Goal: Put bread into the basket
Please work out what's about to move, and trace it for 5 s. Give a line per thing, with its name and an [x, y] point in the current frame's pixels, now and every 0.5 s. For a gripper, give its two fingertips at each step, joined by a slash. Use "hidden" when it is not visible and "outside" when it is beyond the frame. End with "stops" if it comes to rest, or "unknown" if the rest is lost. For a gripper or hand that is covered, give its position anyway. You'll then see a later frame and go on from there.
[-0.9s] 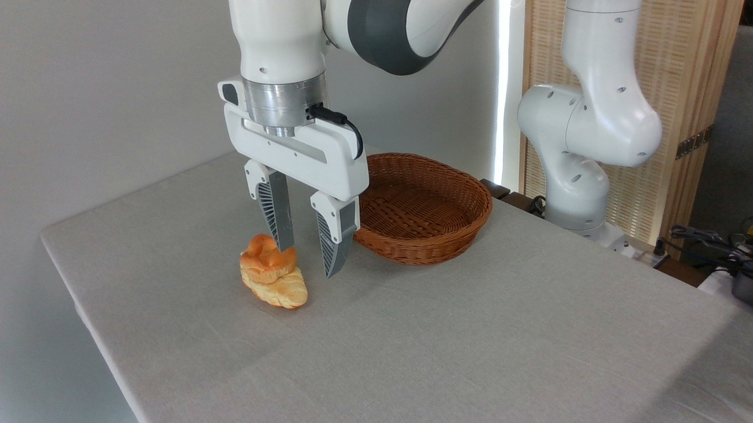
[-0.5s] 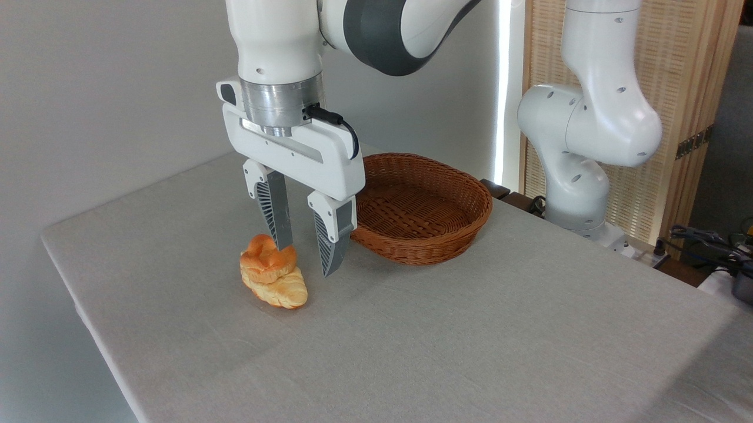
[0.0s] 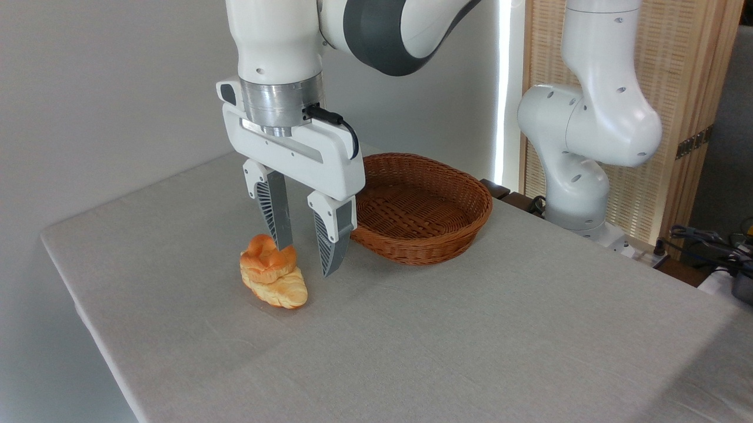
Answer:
round orange bread roll: [268, 258] [268, 258] [268, 258] [268, 258] [268, 259] [266, 263] [265, 264] [267, 253] [269, 241] [304, 214] [348, 183]
robot gripper: [284, 253]/[326, 277] [283, 252]/[325, 277] [281, 252]/[322, 277] [273, 248]/[308, 274] [254, 230]/[285, 259] [255, 242]/[283, 271] [256, 249]/[281, 278] [259, 236]/[281, 263] [262, 222]/[281, 247] [297, 198]/[316, 219] [341, 171]/[360, 187]

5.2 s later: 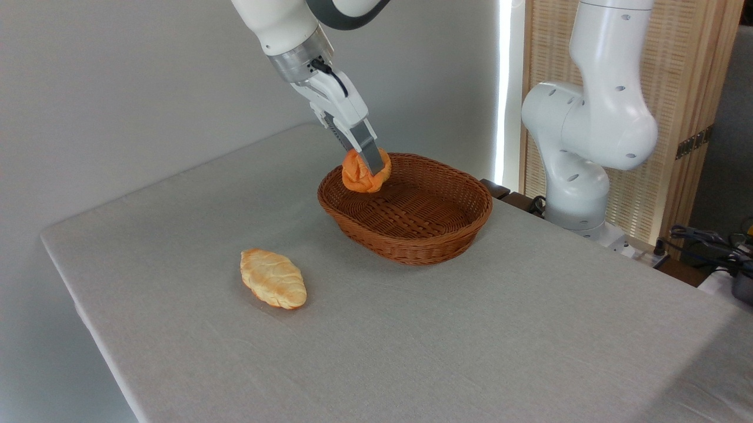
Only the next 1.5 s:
round orange bread roll: [366, 170] [372, 180] [378, 190] [382, 197]
robot gripper: [359, 160]/[378, 174] [331, 178]/[356, 196] [303, 196]/[335, 218] [281, 210]/[318, 235]

